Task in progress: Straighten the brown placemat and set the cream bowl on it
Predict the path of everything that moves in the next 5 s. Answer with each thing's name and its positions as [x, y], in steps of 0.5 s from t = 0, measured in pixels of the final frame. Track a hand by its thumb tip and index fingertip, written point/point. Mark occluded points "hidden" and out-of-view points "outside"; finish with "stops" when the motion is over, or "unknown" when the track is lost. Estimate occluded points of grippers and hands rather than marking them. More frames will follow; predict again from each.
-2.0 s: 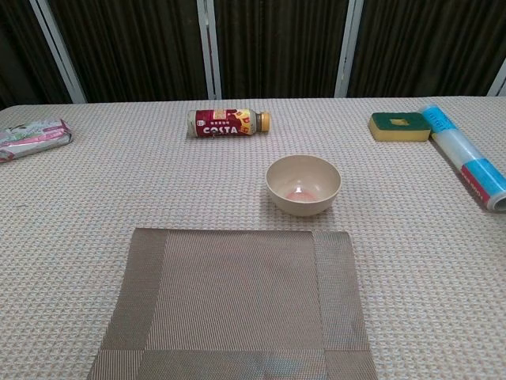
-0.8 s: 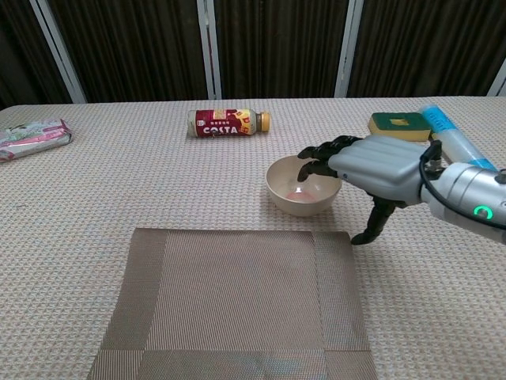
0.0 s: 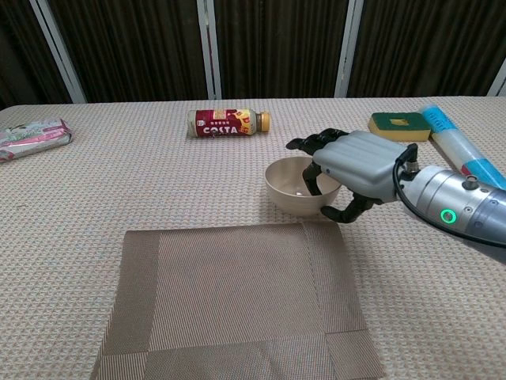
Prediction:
cream bowl: [303, 186] [396, 123] [477, 153] [464, 178] [463, 183] stops
left robot hand: outside outside outside outside outside [0, 253]/[25, 192] [38, 377]/[73, 332] [67, 378]/[104, 360] [81, 378]/[117, 372] [99, 378]/[128, 378] [115, 378]/[121, 378]
right robot hand: [323, 210]/[317, 193] [412, 150]/[407, 131] [496, 177]/[493, 159] [486, 204]/[483, 187] [504, 182]/[477, 112] outside outside outside outside outside outside

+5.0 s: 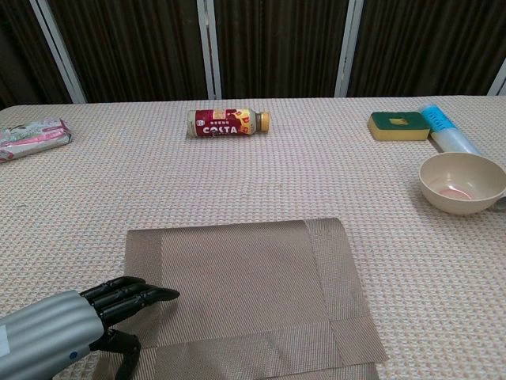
brown placemat: [238, 302] [240, 300] [239, 253] [184, 226] [187, 237] [187, 237] [187, 237] [187, 237] [187, 237] [188, 238] [194, 245]
left robot hand: [115, 378]/[121, 378] [152, 287]/[156, 275] [155, 109]/[154, 99] [58, 121]/[59, 89] outside outside outside outside outside outside outside
right robot hand: outside outside outside outside [504, 198]/[484, 116] [394, 291]/[313, 218] [345, 322]/[270, 259] [323, 320]/[255, 259] [314, 312]/[250, 254] [302, 301]/[256, 260] [304, 294]/[292, 284]

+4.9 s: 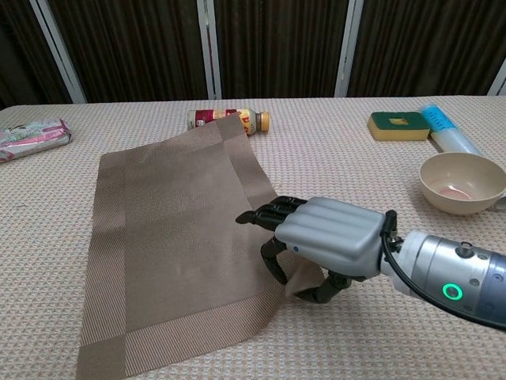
brown placemat: [189, 241] [212, 258] [278, 256] [319, 225] [311, 216] stops
left robot hand: outside outside outside outside outside outside [83, 245]/[119, 187] [124, 254]/[157, 203] [146, 253]/[172, 216] [157, 241]/[171, 224] [164, 231]/[170, 224]
right robot hand: [296, 294]/[285, 283] [332, 295]/[323, 289] [396, 232]/[388, 229] [416, 146]/[399, 132] [429, 110]/[368, 41] outside outside outside outside outside outside

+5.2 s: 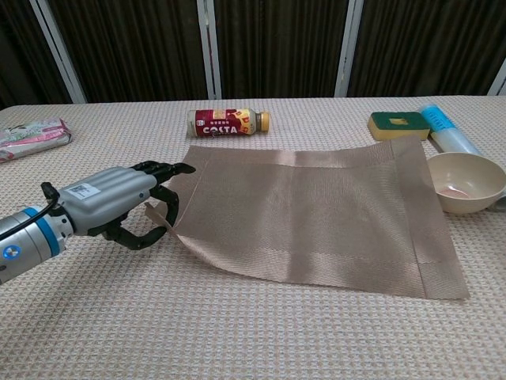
cream bowl: [463, 183] [463, 183] [463, 183] [463, 183] [463, 183] [463, 183] [463, 183] [463, 183] [466, 178] [430, 149] [326, 168]
brown placemat: [307, 218] [274, 240] [242, 260] [219, 271] [208, 275] stops
left robot hand: [164, 230]/[170, 223] [125, 275]/[134, 270] [84, 308]/[92, 306] [42, 322]/[64, 306] [7, 298]/[49, 250] [0, 182]/[0, 139] outside outside outside outside outside
right robot hand: outside outside outside outside outside outside [487, 208]/[457, 158] [493, 221]/[464, 173] [480, 215]/[468, 186] [432, 184]/[432, 164] [339, 205]/[336, 185]

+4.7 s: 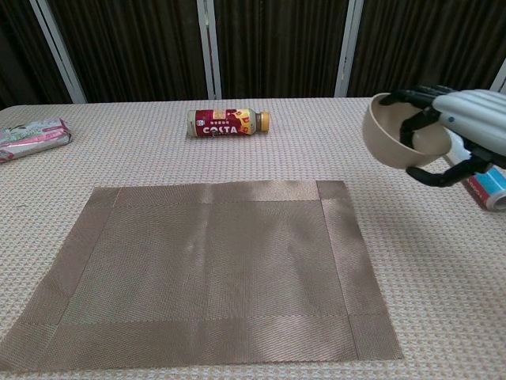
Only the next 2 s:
cream bowl: [406, 131] [274, 193] [196, 233] [198, 239] [198, 239]
right robot hand: [409, 170]/[409, 148] [293, 228]/[288, 210] [235, 267]/[200, 230] [290, 240]/[217, 158] [348, 188]/[278, 89]

